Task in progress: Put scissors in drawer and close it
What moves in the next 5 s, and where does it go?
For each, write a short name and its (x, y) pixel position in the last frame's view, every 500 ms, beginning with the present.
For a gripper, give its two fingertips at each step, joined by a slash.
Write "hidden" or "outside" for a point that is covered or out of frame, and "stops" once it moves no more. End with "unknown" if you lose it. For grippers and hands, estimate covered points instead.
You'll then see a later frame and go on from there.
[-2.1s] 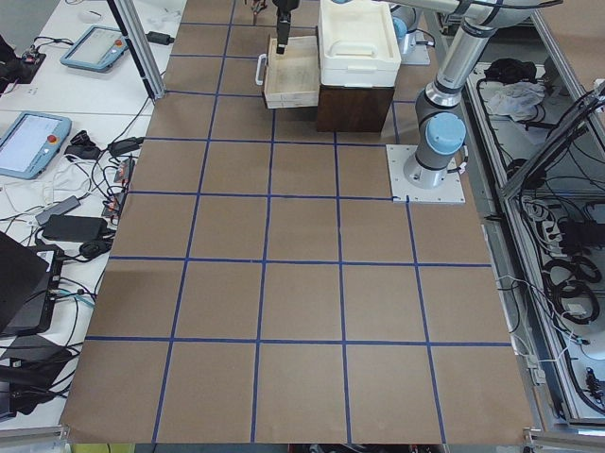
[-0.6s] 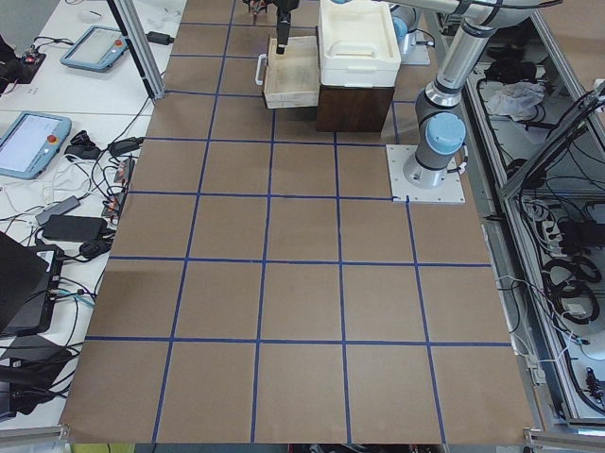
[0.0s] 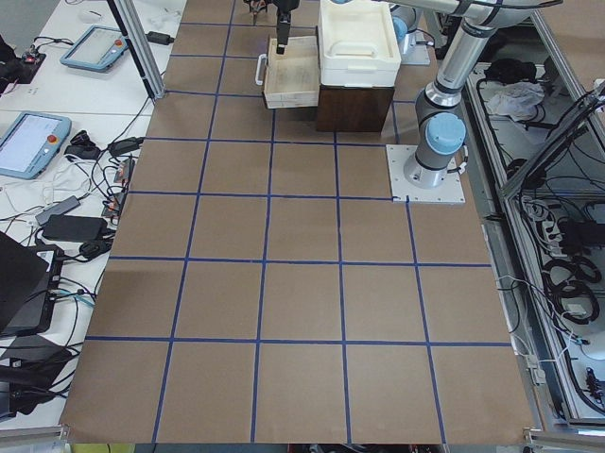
orange-handled scissors: (257, 9) hidden hidden hidden hidden (269, 26) (278, 40) (290, 57) (291, 62) (292, 67) (293, 71)
left gripper: (254, 12)/(260, 12) outside outside outside outside (267, 26)/(271, 26) (276, 39)/(281, 39) (288, 57)/(293, 57) (289, 63)/(294, 63) (290, 69)/(295, 69) (289, 73)/(297, 73)

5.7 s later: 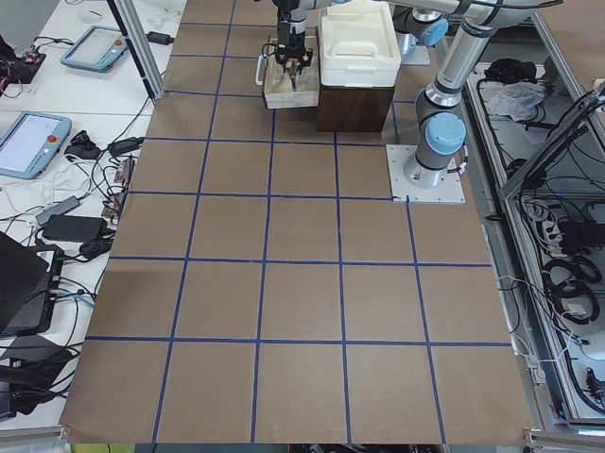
left gripper: (285, 73)/(301, 73) (275, 52)/(298, 53) (269, 39)/(296, 41) outside outside outside outside outside outside outside outside
right gripper: (281, 55)/(282, 51) (281, 55)/(282, 51) (281, 54)/(282, 51) (282, 54)/(283, 50) (282, 54)/(283, 50) (283, 55)/(284, 51) (279, 63)/(280, 59) (267, 69)/(268, 65) (250, 72)/(251, 68) (243, 78)/(244, 74) (239, 86)/(240, 82)

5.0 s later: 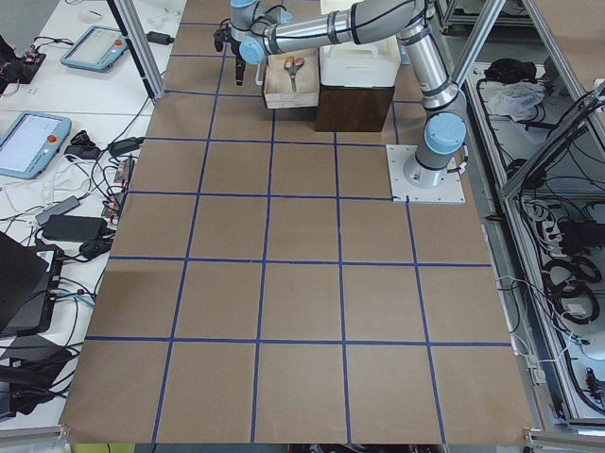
orange-handled scissors: (293, 71) (293, 71) (293, 71) (294, 71) (297, 71) (307, 71) (315, 71) hidden hidden hidden hidden
wooden drawer with white handle: (290, 72) (290, 72) (290, 72) (291, 72) (295, 72) (306, 71) (317, 70) (327, 69) (337, 69) stops
right gripper: (239, 86)/(240, 82) (245, 90)/(246, 87) (250, 95)/(251, 91) (255, 97)/(256, 93) (261, 93)/(262, 89) (270, 89)/(271, 85) (280, 86)/(281, 82) (290, 85)/(291, 81) (301, 84)/(301, 80) (298, 78)/(299, 74) (289, 70)/(290, 66)

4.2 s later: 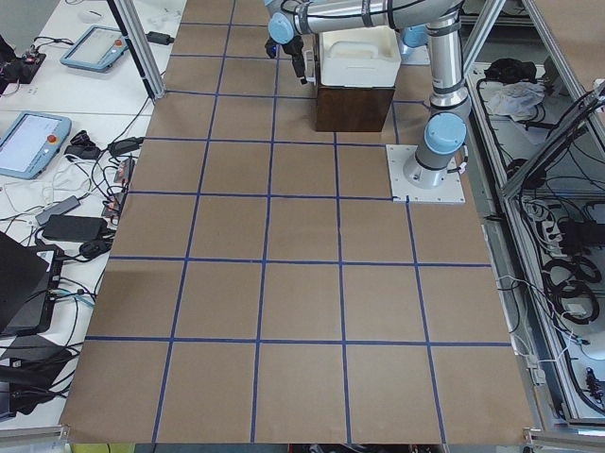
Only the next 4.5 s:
right gripper: (304, 84)/(304, 80) (295, 75)/(296, 72) (286, 67)/(287, 63) (285, 59)/(286, 55) (291, 53)/(291, 49) (296, 47)/(297, 43) (296, 45)/(297, 41) (289, 48)/(290, 44) (282, 51)/(282, 47) (277, 53)/(278, 49)

